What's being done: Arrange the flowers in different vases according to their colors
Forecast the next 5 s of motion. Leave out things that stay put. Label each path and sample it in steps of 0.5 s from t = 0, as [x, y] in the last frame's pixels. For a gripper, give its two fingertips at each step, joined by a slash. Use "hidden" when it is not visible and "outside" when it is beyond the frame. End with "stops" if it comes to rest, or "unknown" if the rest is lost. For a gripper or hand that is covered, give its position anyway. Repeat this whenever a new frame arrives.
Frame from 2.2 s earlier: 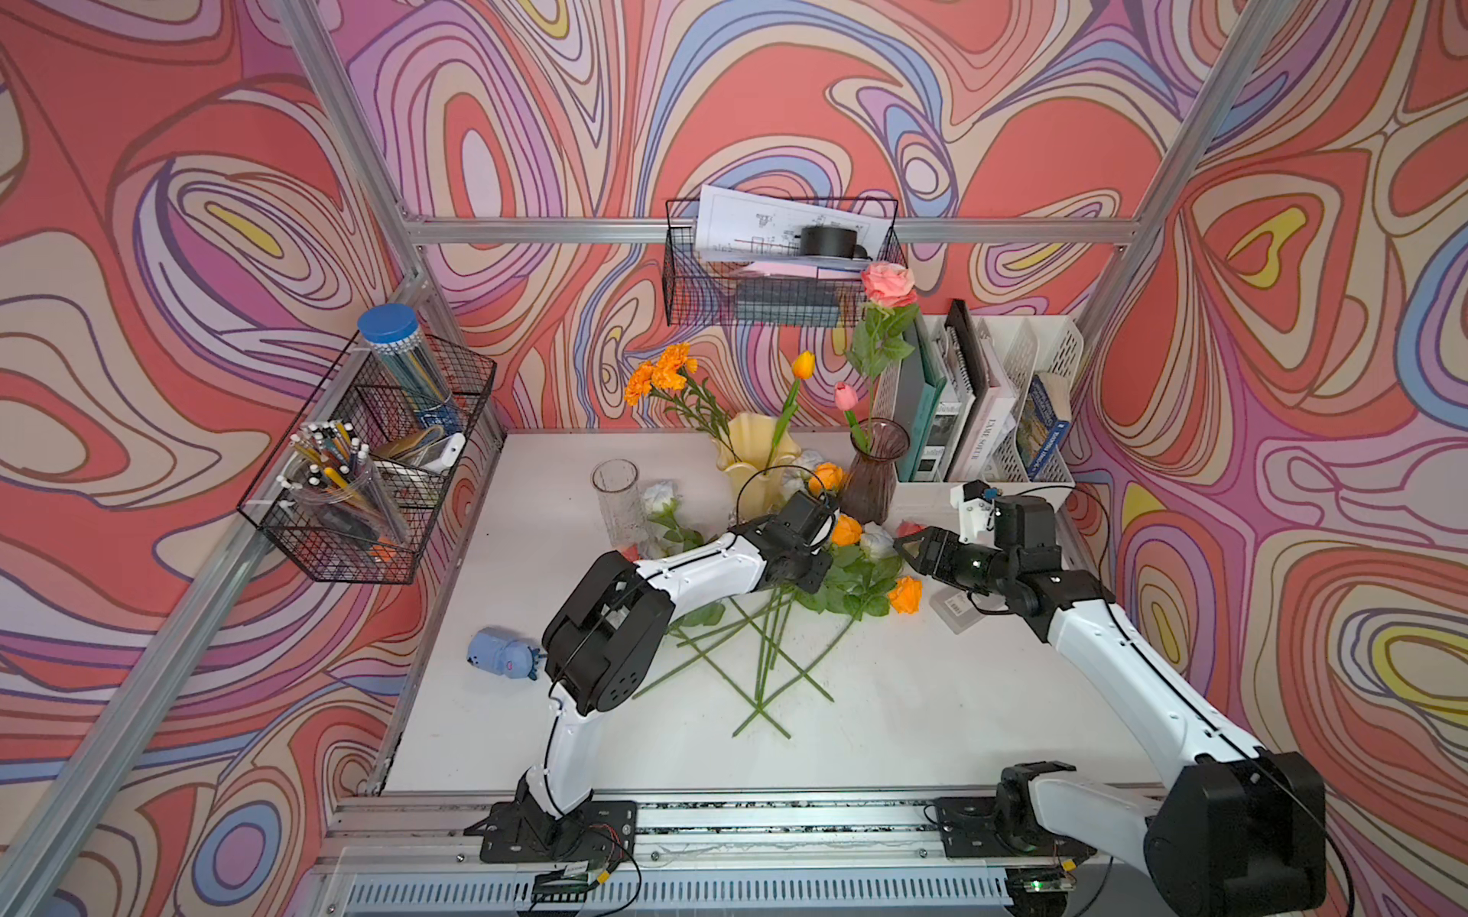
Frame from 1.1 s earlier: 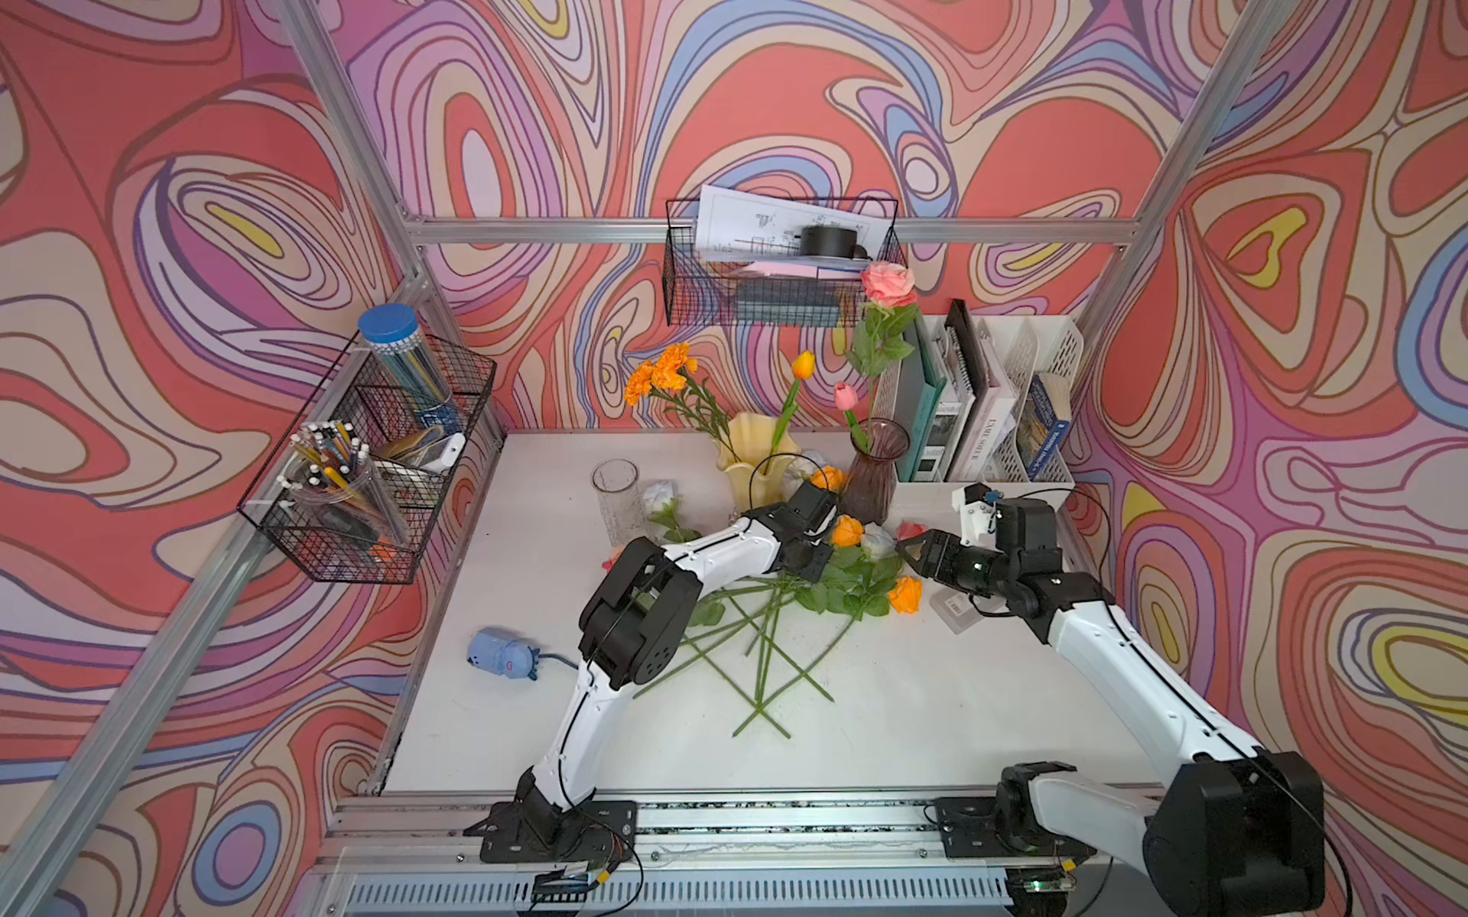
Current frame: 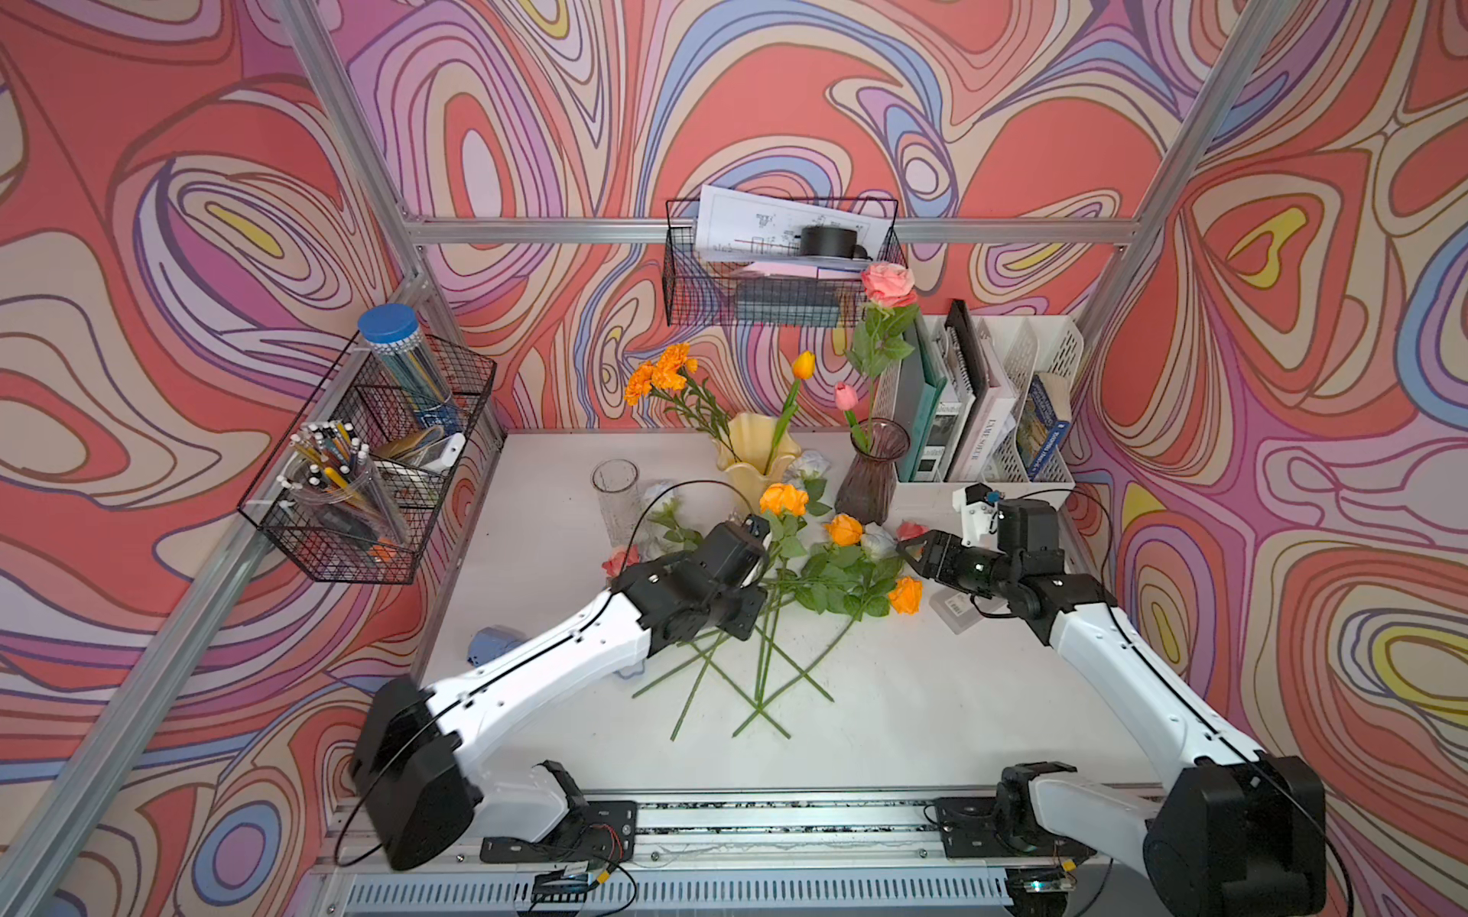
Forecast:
orange rose: [741, 587] [778, 433] [793, 294] [784, 328] [793, 396] [801, 413] stops
pink rose: [840, 617] [840, 617] [840, 617] [840, 617] [840, 617] [840, 617] [840, 617] [840, 615] [840, 612] [845, 574] [884, 509]
robot's left gripper: [749, 595]/[751, 596] [768, 494]/[770, 496] [794, 319]/[797, 320] [785, 344]/[788, 345] [759, 388]/[810, 414] [812, 537]/[851, 576] [825, 618]/[852, 648] [823, 625]/[845, 648] [835, 632]/[840, 636] [833, 608]/[836, 611] [851, 571]/[854, 573]
robot's right gripper: [900, 547]/[922, 557] [897, 552]/[919, 561] [893, 554]/[914, 563] [891, 552]/[913, 560] [894, 545]/[915, 552] [920, 538]/[943, 552] [937, 543]/[959, 559] [935, 549]/[956, 565] [936, 548]/[958, 563] [939, 547]/[961, 563] [953, 542]/[977, 556]

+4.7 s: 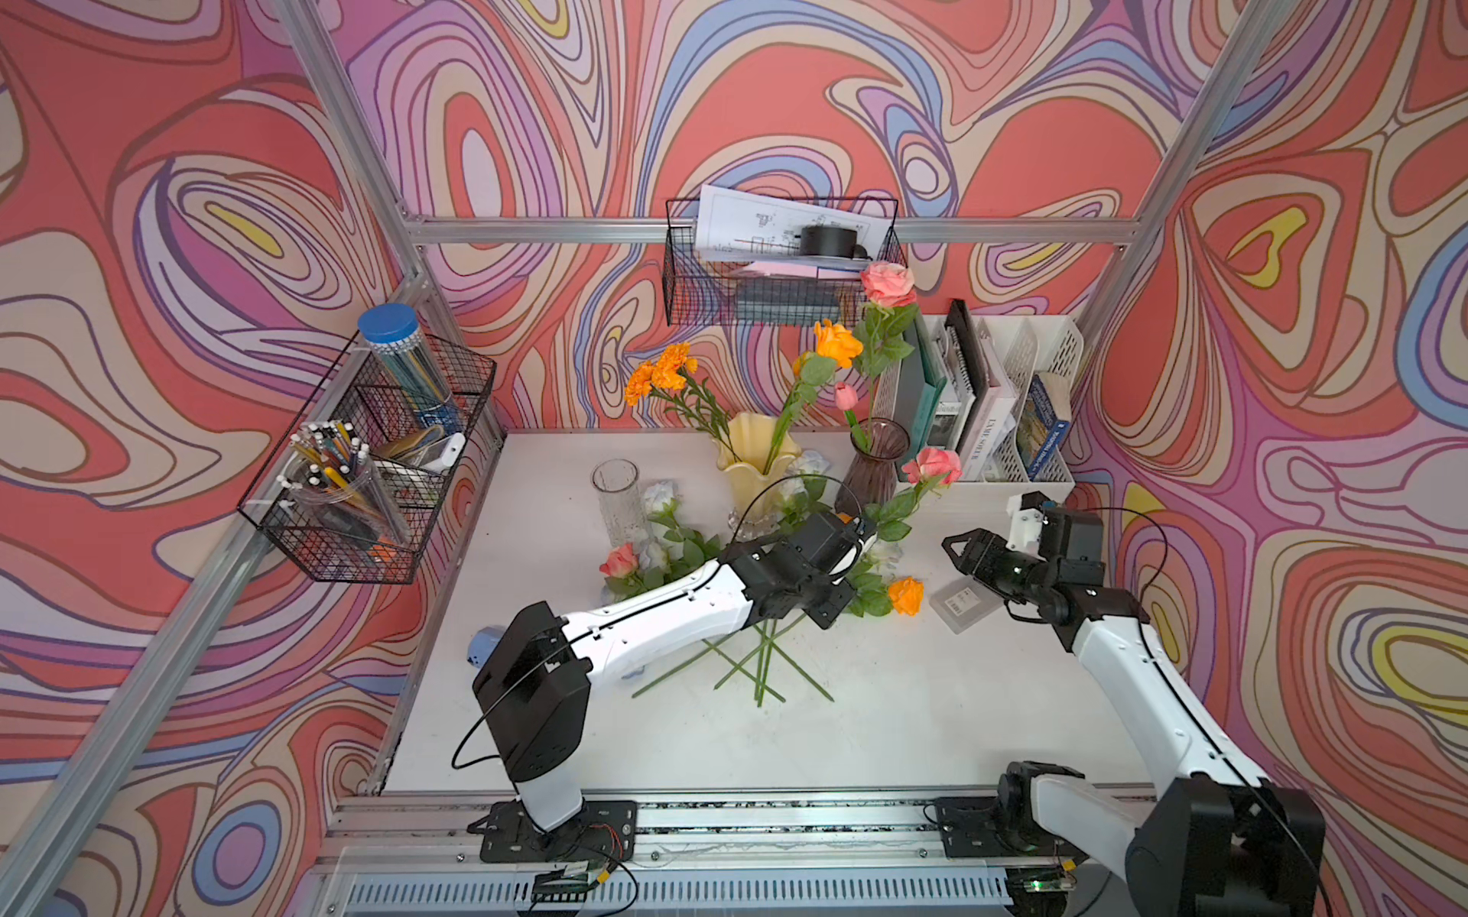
pink rose: [851, 550] [906, 481] [952, 309] [947, 283] [913, 357] [924, 378] stops
pink rose: [686, 628] [686, 628] [686, 628] [686, 628] [686, 628] [686, 628] [686, 628] [686, 628] [686, 628] [698, 611] [759, 526]
robot's left gripper: [837, 587]/[840, 590] [884, 534]/[887, 537] [960, 359]/[964, 362] [928, 333]/[931, 335] [910, 379]/[931, 394] [843, 389]/[884, 411] [705, 534]/[744, 541] [606, 612]/[633, 606] [595, 632]/[621, 625] stops
robot's right gripper: [946, 544]/[969, 560] [948, 556]/[972, 571] [938, 565]/[961, 581] [931, 565]/[952, 580] [928, 561]/[950, 576] [912, 565]/[930, 579] [800, 585]/[821, 582] [693, 631]/[713, 613] [687, 646]/[704, 628] [684, 638]/[691, 631] [695, 616]/[698, 613]

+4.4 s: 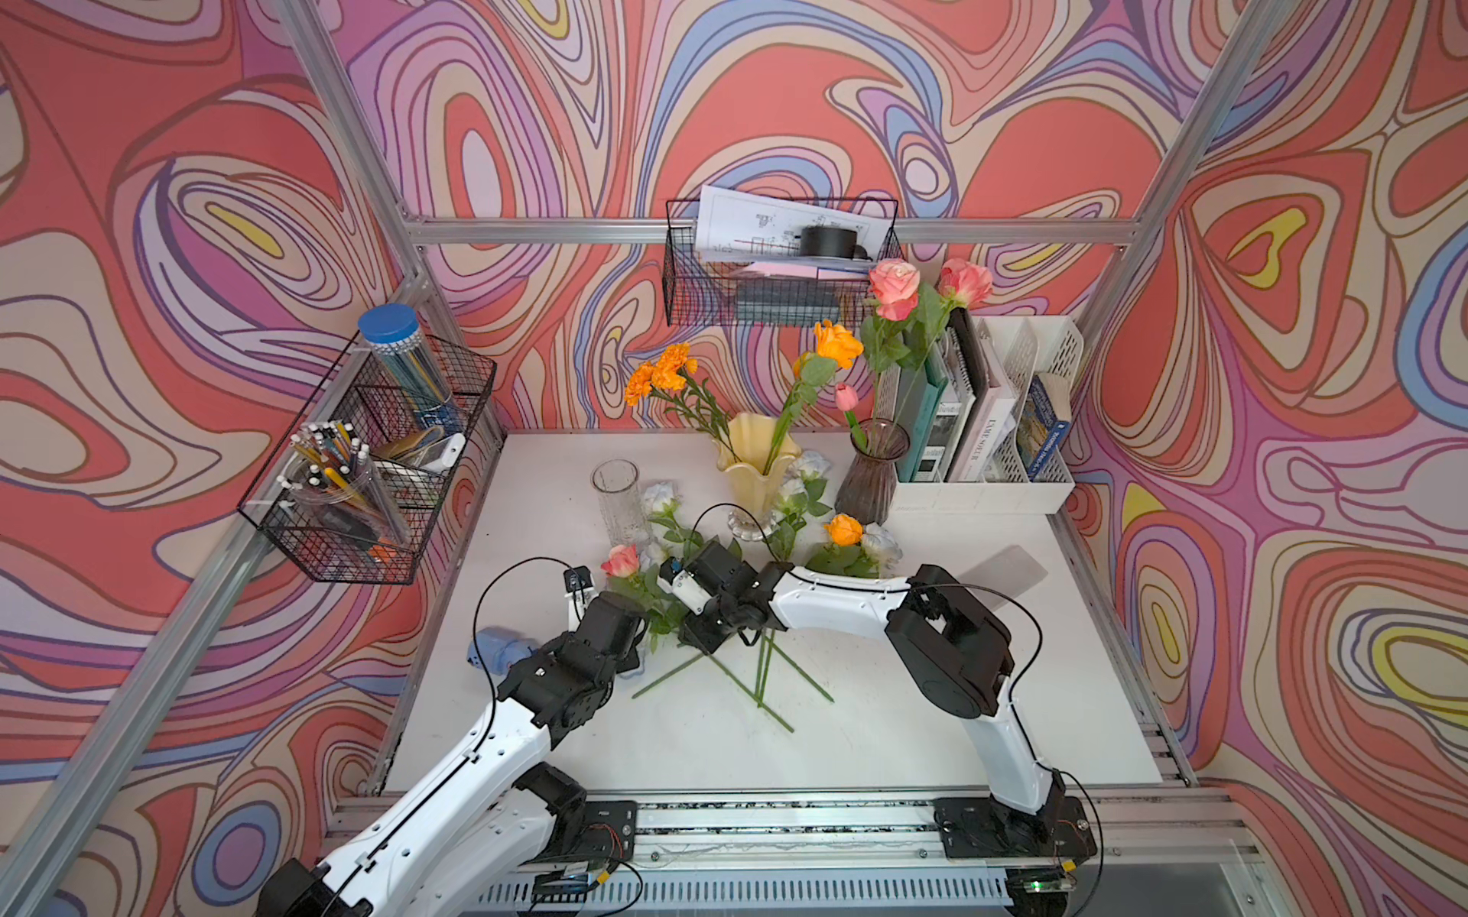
pink rose: [686, 628] [747, 543] [808, 458] [869, 374] [989, 266] [936, 293] [913, 376] [913, 399] stops
robot's left gripper: [591, 635]/[616, 628] [586, 631]/[612, 623] [589, 626]/[614, 619] [592, 621]/[615, 615] [617, 610]/[640, 606] [632, 609]/[656, 606] [666, 581]/[693, 579] [717, 543]/[745, 546] [756, 555]/[783, 565] [779, 576]/[792, 585] [783, 579]/[796, 591]
robot's right gripper: [682, 639]/[692, 628] [691, 625]/[694, 622] [734, 592]/[737, 589] [850, 438]/[855, 435] [955, 310]/[960, 310] [919, 313]/[923, 313] [888, 377]/[922, 375] [901, 394]/[952, 390] [866, 542]/[895, 551] [869, 561]/[898, 573] [867, 564]/[897, 575]

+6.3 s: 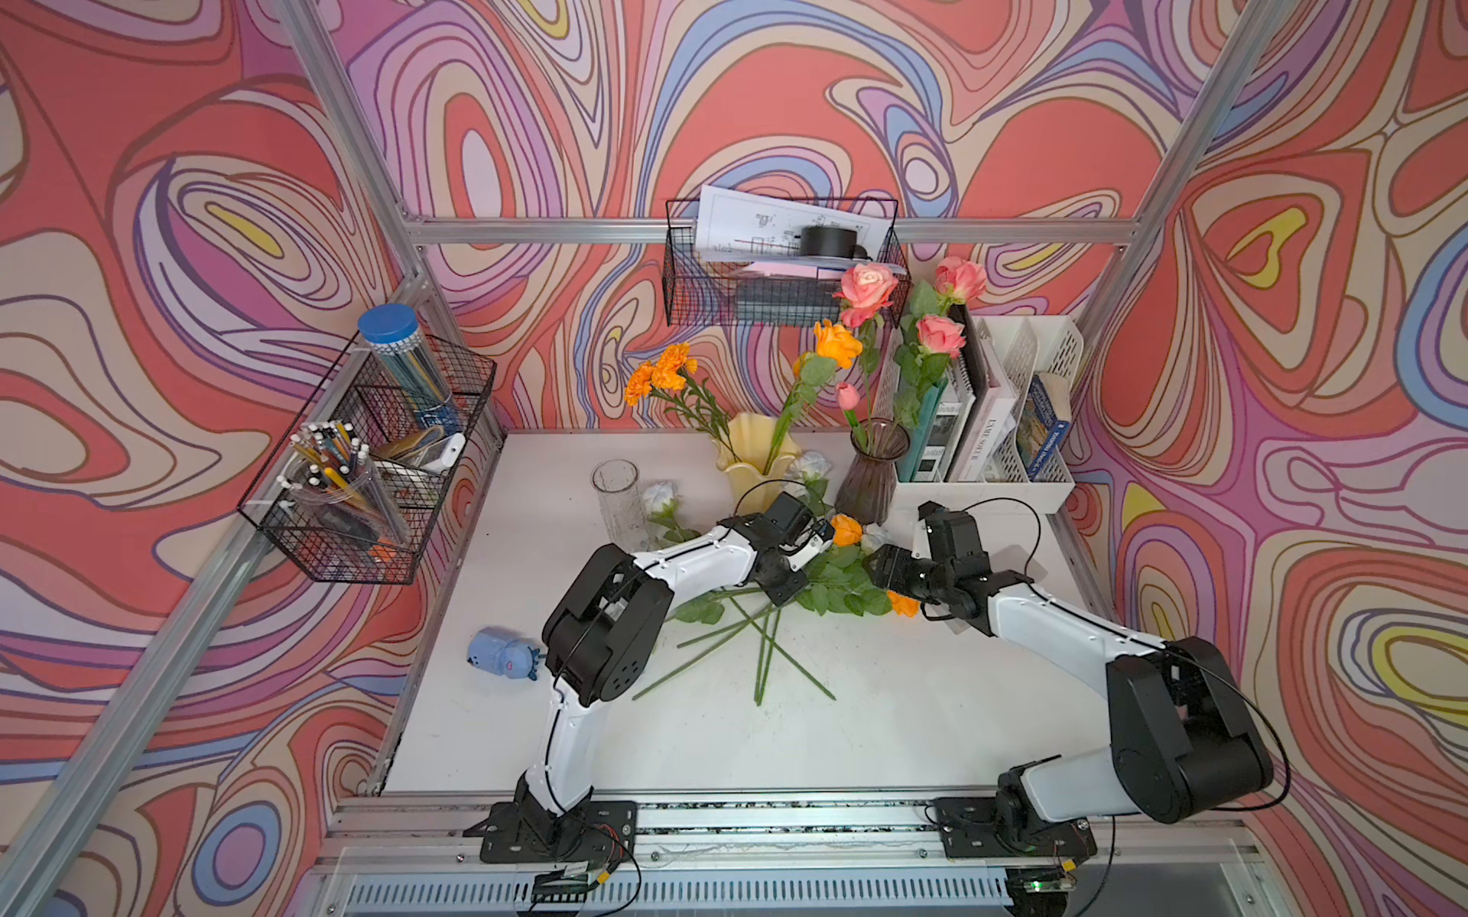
orange rose: [823, 589] [823, 586] [822, 582] [821, 580] [821, 580] [822, 581] [823, 586] [821, 578] [822, 578] [825, 564] [831, 552]

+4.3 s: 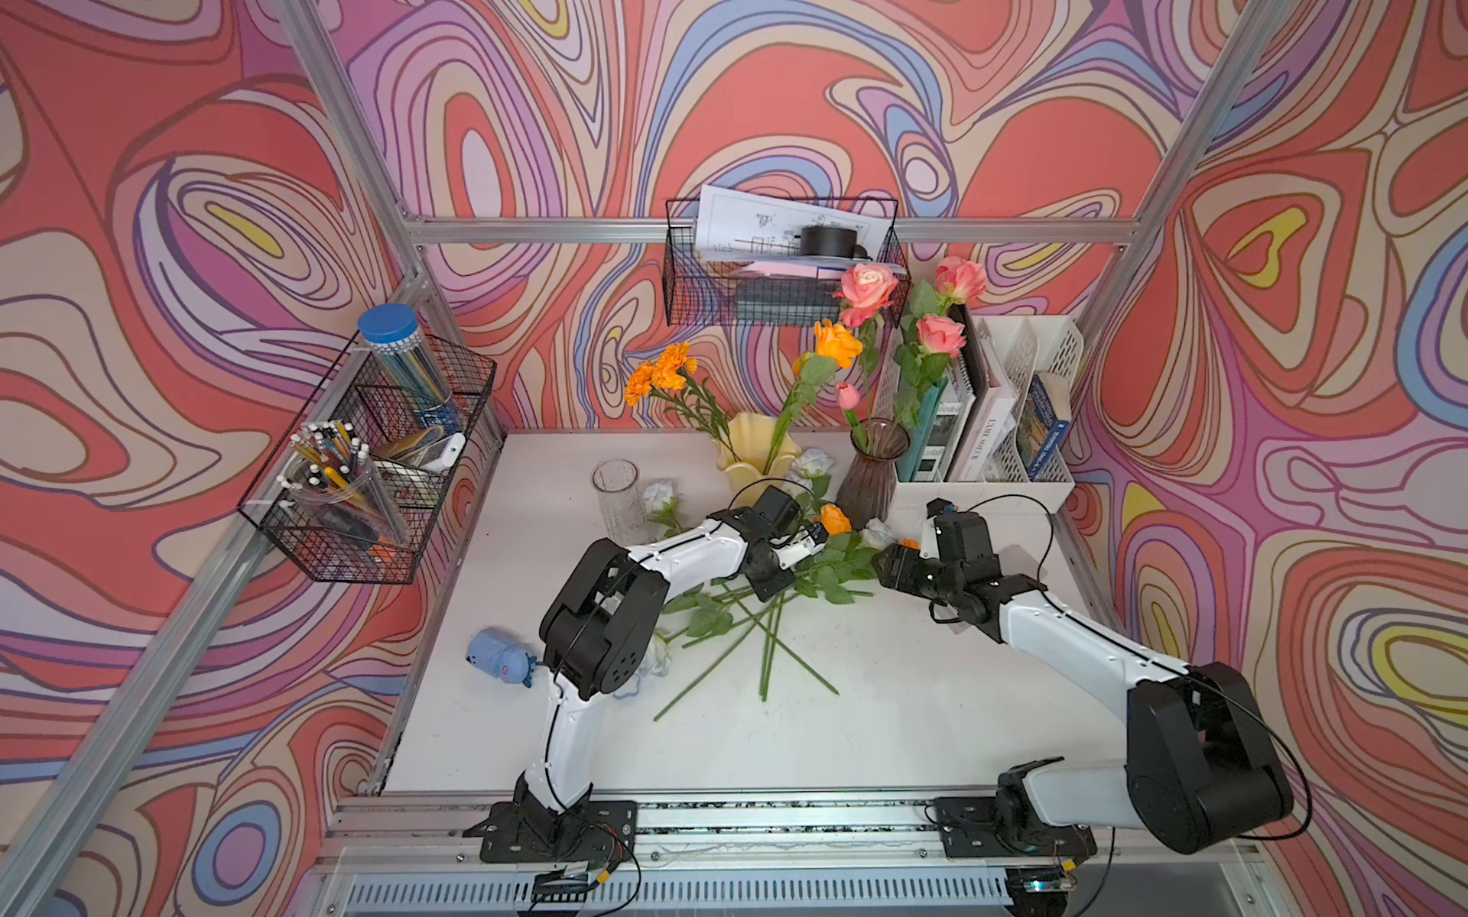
orange rose: [823, 569] [829, 557] [834, 546] [855, 470] [842, 298] [812, 309] [785, 396] [788, 427] stops
robot's left gripper: [776, 576]/[780, 582] [777, 579]/[778, 581] [789, 558]/[790, 560] [818, 511]/[819, 513] [812, 367]/[814, 369] [773, 352]/[775, 354] [747, 412]/[768, 421] [755, 473]/[783, 488] [772, 599]/[788, 612] [762, 612]/[773, 622] [764, 613]/[767, 616]
robot's right gripper: [876, 561]/[907, 570] [882, 558]/[915, 568] [897, 558]/[931, 568] [912, 558]/[948, 565] [902, 564]/[937, 571] [896, 565]/[930, 572] [896, 564]/[930, 571] [895, 565]/[929, 573] [887, 575]/[919, 583] stops

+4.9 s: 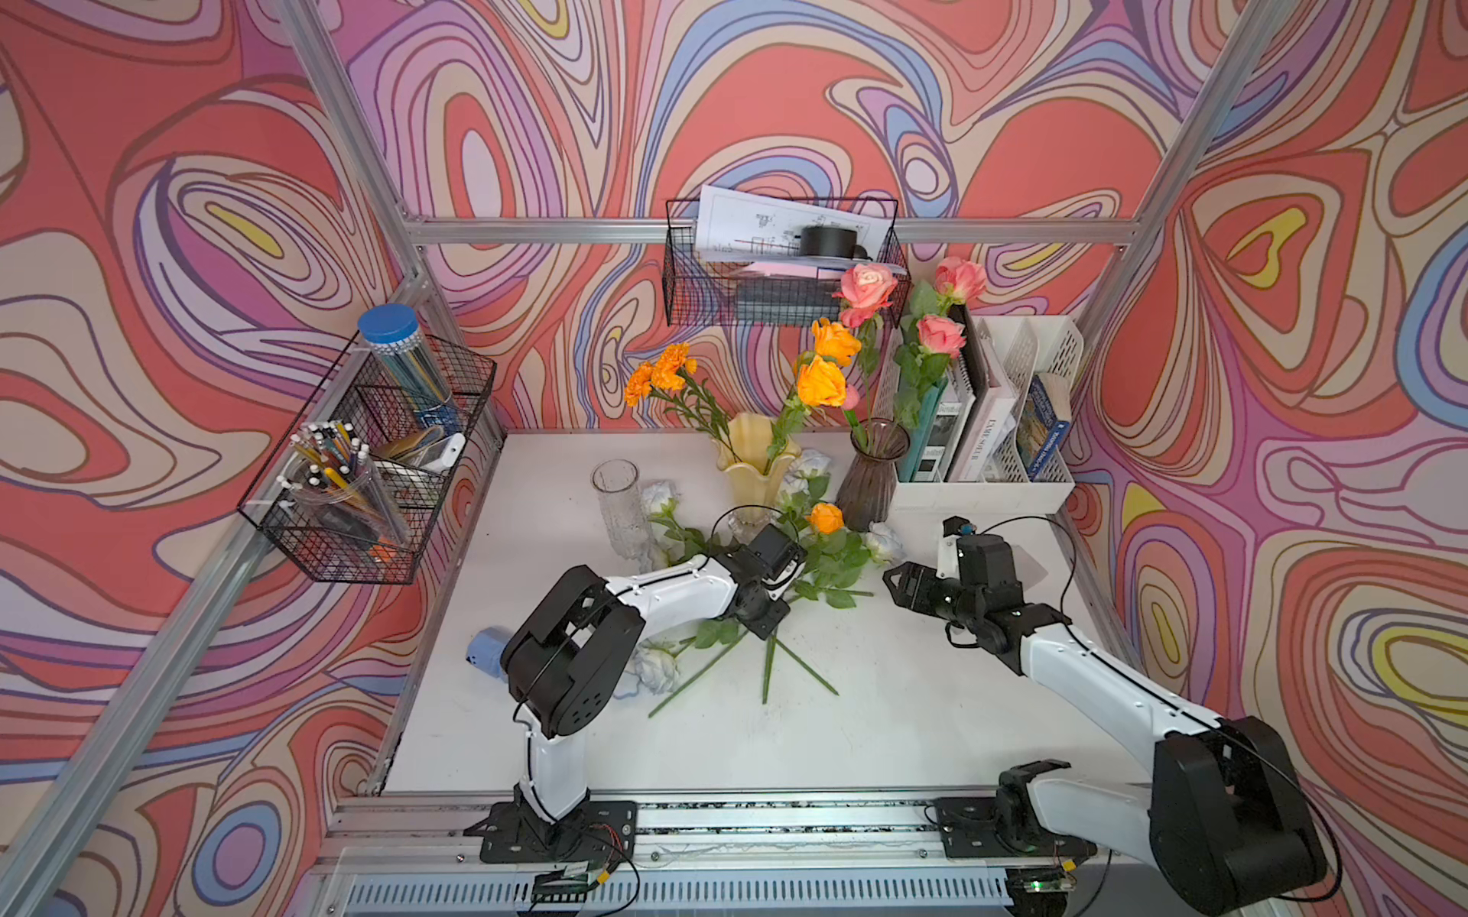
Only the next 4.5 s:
orange rose: [762, 598] [784, 579] [834, 516] [753, 318] [700, 228] [741, 337] [752, 362] stops
robot's left gripper: [764, 613]/[768, 617] [771, 599]/[774, 602] [804, 571]/[806, 574] [779, 405]/[782, 408] [720, 316]/[724, 317] [744, 356]/[758, 360] [698, 394]/[724, 401] [730, 537]/[752, 544] [768, 578]/[781, 584] [779, 568]/[788, 572]

